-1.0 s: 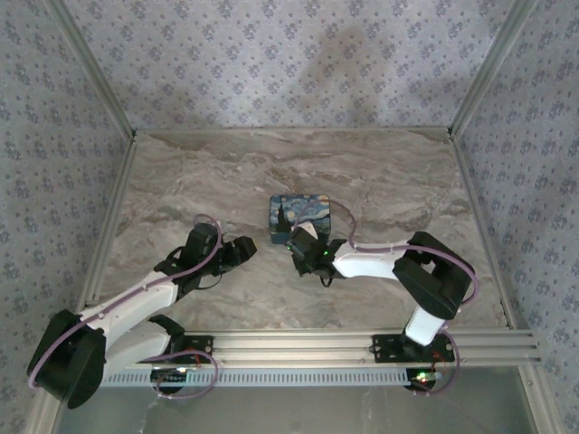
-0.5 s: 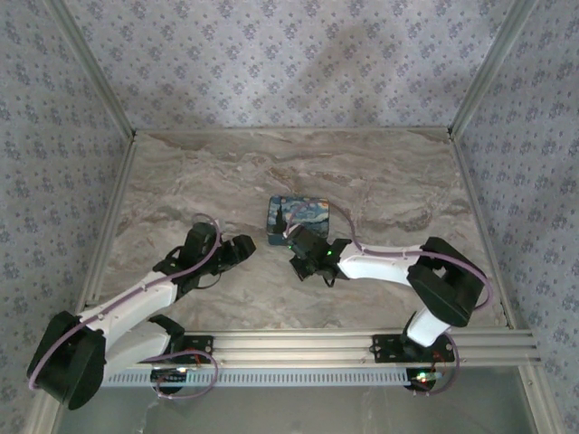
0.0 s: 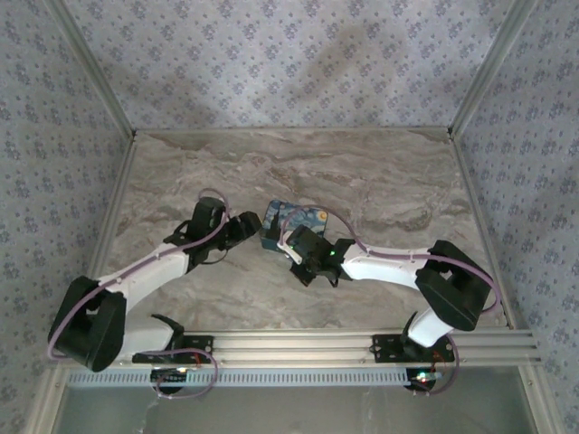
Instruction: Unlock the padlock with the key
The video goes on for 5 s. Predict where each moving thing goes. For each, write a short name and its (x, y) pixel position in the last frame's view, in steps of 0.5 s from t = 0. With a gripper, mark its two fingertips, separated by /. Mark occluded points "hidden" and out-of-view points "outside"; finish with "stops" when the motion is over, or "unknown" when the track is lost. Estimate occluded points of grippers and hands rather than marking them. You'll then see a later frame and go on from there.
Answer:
robot's left gripper: (244, 232)/(259, 222) (257, 227)/(270, 217) (262, 224)/(274, 214) (256, 224)/(268, 214) (238, 231)/(252, 221) (226, 242)/(241, 231) (227, 243)/(241, 231) (227, 243)/(242, 231) (214, 221)/(238, 206) (179, 206)/(210, 200) (163, 215)/(194, 209)
robot's right gripper: (298, 265)/(299, 264) (295, 267)/(296, 267) (289, 264)/(290, 263) (286, 263)/(287, 263) (301, 246)/(302, 245) (360, 227)/(361, 227) (371, 242)/(372, 242) (359, 231)/(369, 232) (355, 214)/(388, 217) (383, 204)/(417, 209) (404, 213)/(436, 223)

